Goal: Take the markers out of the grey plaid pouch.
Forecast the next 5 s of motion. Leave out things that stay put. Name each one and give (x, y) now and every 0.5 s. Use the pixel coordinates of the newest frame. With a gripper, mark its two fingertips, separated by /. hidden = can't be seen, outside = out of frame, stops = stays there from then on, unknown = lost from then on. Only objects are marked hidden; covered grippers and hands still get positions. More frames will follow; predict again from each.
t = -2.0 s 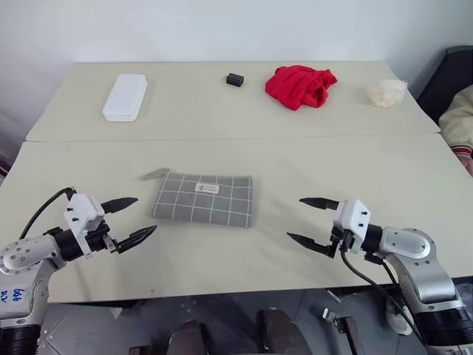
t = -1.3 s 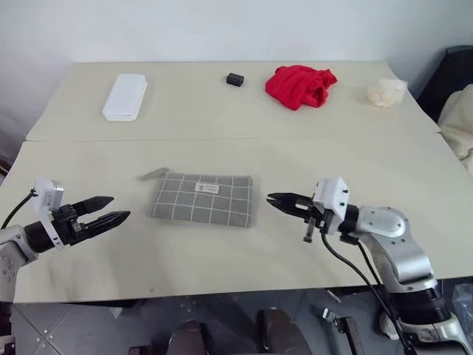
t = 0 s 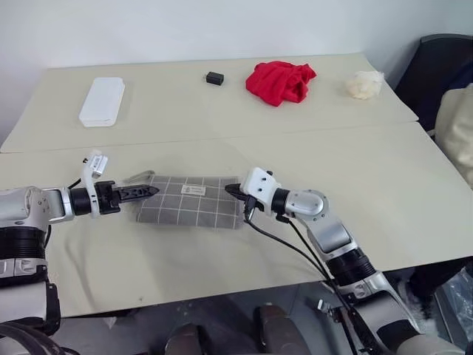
grey plaid pouch: (191, 201) (197, 205) (205, 211) (211, 214) (214, 213) (216, 214) (218, 216) (214, 202) (238, 189) (245, 169) (242, 176)
left gripper: (154, 195)/(160, 190) (153, 206)/(159, 204) (148, 221)/(153, 219) (151, 220)/(156, 218) (179, 209)/(185, 207) (186, 212)/(191, 210) (192, 216)/(197, 215) (188, 205)/(192, 203) (208, 191)/(213, 192) (216, 166)/(220, 172) (216, 175)/(219, 180)
right gripper: (225, 187)/(225, 189) (229, 197)/(228, 198) (242, 202)/(240, 204) (247, 203)/(245, 205) (239, 205)/(238, 206) (242, 208)/(241, 209) (245, 212)/(243, 213) (254, 212)/(252, 214) (305, 182)/(296, 208) (253, 151)/(247, 150) (233, 166)/(228, 164)

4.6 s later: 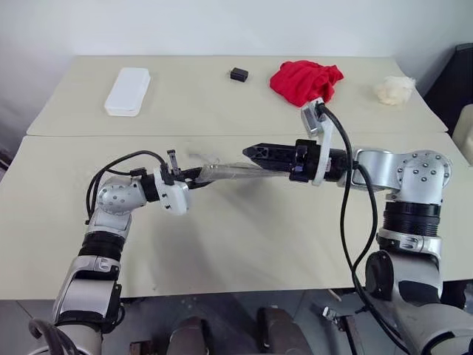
grey plaid pouch: (243, 172) (242, 177) (241, 182) (239, 183) (237, 179) (236, 178) (234, 174) (226, 164) (224, 168) (232, 173) (247, 173)
left gripper: (217, 169)/(220, 175) (216, 176)/(218, 181) (215, 182)/(217, 188) (215, 185)/(217, 190) (214, 186)/(218, 189) (211, 186)/(215, 190) (208, 181)/(212, 185) (201, 171)/(205, 174) (197, 177)/(202, 179) (205, 181)/(209, 184) (219, 178)/(223, 182)
right gripper: (248, 155)/(242, 152) (229, 169)/(224, 167) (210, 183)/(205, 182) (219, 178)/(215, 177) (248, 151)/(245, 150) (249, 139)/(246, 137) (249, 132)/(246, 131) (275, 135)/(272, 136) (303, 135)/(300, 136) (308, 142)/(305, 143) (295, 148)/(292, 151)

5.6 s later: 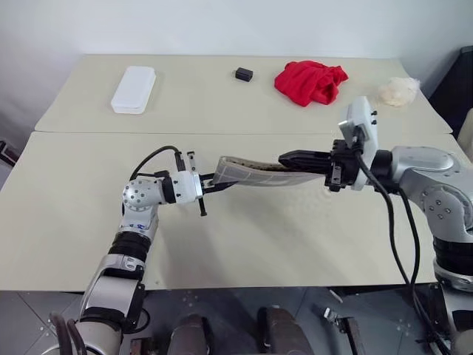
grey plaid pouch: (266, 174) (266, 178) (270, 184) (271, 185) (269, 183) (267, 180) (265, 177) (265, 177) (266, 178) (268, 177) (282, 179)
red-capped black marker: hidden (266, 178) hidden (272, 187) (271, 184) (270, 181) (286, 179) (323, 189) (361, 200) (378, 203) (375, 204)
green highlighter: hidden hidden hidden hidden hidden hidden hidden hidden (265, 180) (266, 178) (279, 178)
right gripper: (281, 156)/(278, 160) (265, 173)/(264, 177) (261, 183)/(260, 188) (260, 183)/(258, 191) (263, 178)/(260, 188) (266, 174)/(262, 184) (285, 170)/(281, 181) (321, 183)/(317, 191) (357, 195)/(353, 201) (385, 178)/(373, 188) (359, 168)/(354, 173)

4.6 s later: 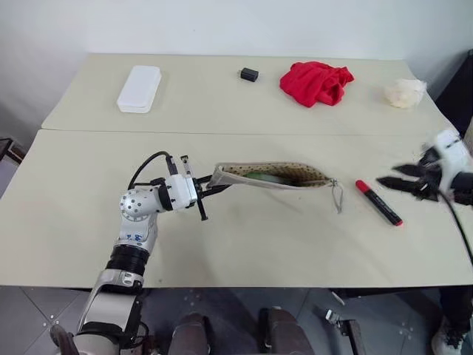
grey plaid pouch: (268, 177) (286, 179) (286, 187) (282, 194) (272, 195) (269, 192) (269, 190) (271, 188) (271, 185) (270, 184) (221, 176)
green highlighter: (267, 178) (282, 178) hidden hidden hidden hidden (262, 185) (286, 165) (353, 181) (366, 214) (365, 221)
left gripper: (229, 175)/(234, 183) (244, 175)/(248, 183) (246, 178)/(249, 188) (246, 182)/(249, 193) (245, 186)/(248, 197) (245, 187)/(248, 197) (238, 181)/(241, 191) (232, 180)/(237, 190) (233, 187)/(236, 195) (232, 188)/(236, 195) (192, 183)/(198, 185)
right gripper: (392, 168)/(375, 180) (351, 168)/(349, 172) (307, 180)/(305, 185) (275, 189)/(272, 196) (261, 187)/(257, 197) (253, 184)/(249, 193) (259, 183)/(255, 191) (289, 159)/(281, 171) (353, 172)/(348, 177) (360, 205)/(355, 208) (351, 184)/(336, 201)

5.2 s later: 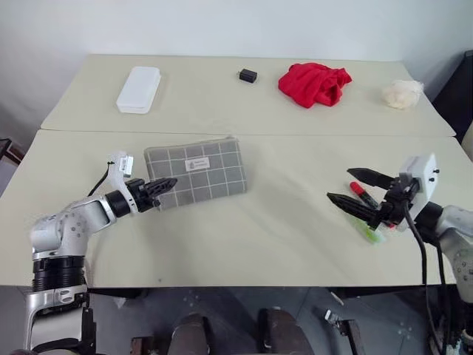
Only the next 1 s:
grey plaid pouch: (197, 172) (186, 178) (187, 178)
left gripper: (173, 181)/(178, 180) (117, 176)/(138, 192) (136, 183)/(149, 219)
right gripper: (347, 170)/(327, 195) (333, 177)/(314, 201) (316, 202)/(308, 239)

